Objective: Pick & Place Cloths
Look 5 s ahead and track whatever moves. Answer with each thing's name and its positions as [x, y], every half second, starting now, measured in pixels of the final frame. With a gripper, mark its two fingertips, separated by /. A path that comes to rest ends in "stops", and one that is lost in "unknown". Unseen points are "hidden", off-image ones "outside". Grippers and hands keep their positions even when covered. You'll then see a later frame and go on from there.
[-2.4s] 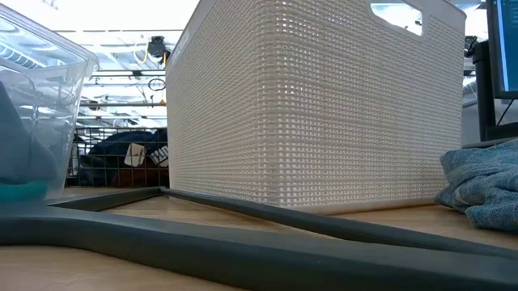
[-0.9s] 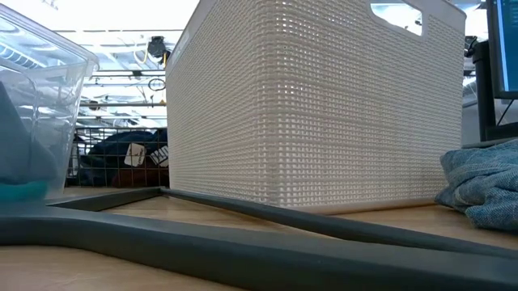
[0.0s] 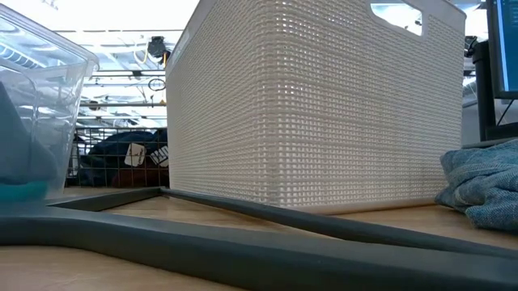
grey cloth: [18, 145] [18, 145] [18, 145] [19, 151] [21, 157] stops
robot's right gripper: outside outside outside outside outside outside outside outside [343, 27]/[345, 30] [364, 49]/[368, 51] [361, 72]/[369, 75]

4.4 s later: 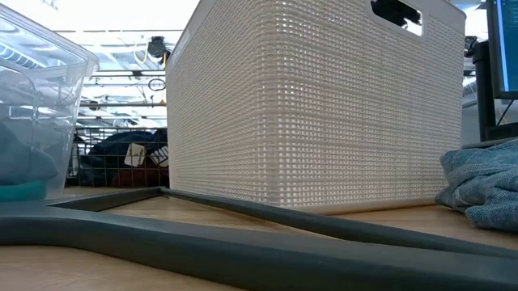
robot's left gripper: outside outside outside [159, 0]/outside [157, 2]/outside stops
robot's right gripper: [360, 44]/[364, 46] [362, 65]/[368, 67] [363, 86]/[375, 89] [371, 104]/[384, 106] [374, 130]/[388, 131] [364, 133]/[377, 134] [372, 135]/[386, 135] [368, 144]/[391, 145] [372, 157]/[398, 157] [384, 174]/[414, 174] [384, 175]/[404, 178]

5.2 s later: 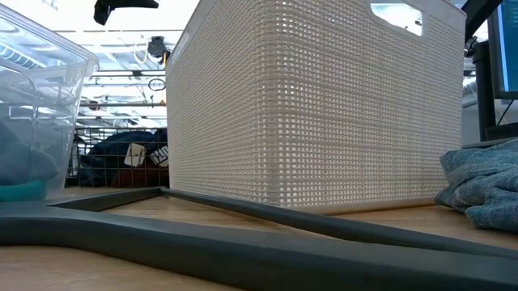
robot's right gripper: [389, 176]/[398, 177] [386, 162]/[387, 162] [380, 114]/[381, 115] [370, 54]/[371, 54] outside outside outside outside outside outside outside

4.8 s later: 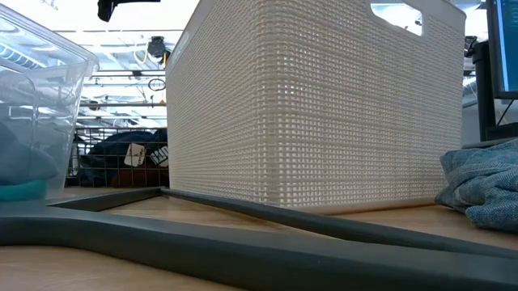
robot's right gripper: outside outside [269, 39]/[269, 40] [255, 71]/[256, 73] [257, 77]/[261, 82] [262, 90]/[266, 95] [259, 87]/[266, 94] [259, 84]/[274, 99] [270, 53]/[278, 62] outside outside

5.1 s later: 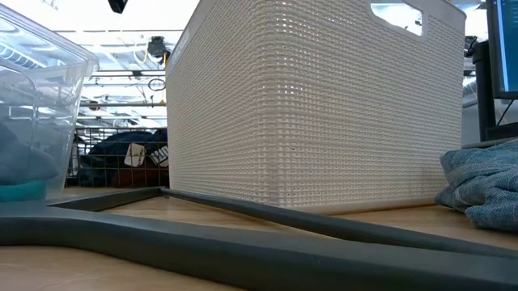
blue denim jeans: [484, 184] [484, 184] [484, 184] [484, 184] [484, 184] [484, 182] [488, 180] [492, 178] [482, 178] [486, 103] hidden
robot's left gripper: outside outside outside [144, 10]/[140, 3] [121, 6]/outside [118, 4]/outside outside outside outside outside outside

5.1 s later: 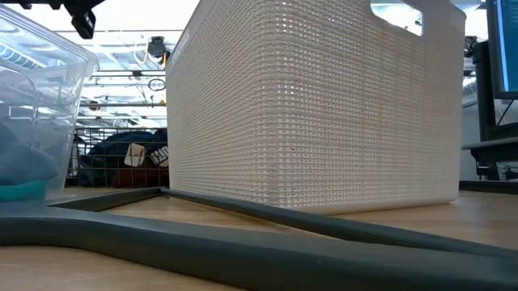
blue denim jeans: hidden hidden [421, 1] [421, 6] [418, 21] [397, 25] [376, 20] hidden hidden hidden [355, 55]
robot's right gripper: outside outside outside outside outside outside outside outside [332, 8]/[332, 8] [351, 24]/[352, 24] [360, 40]/[361, 41]

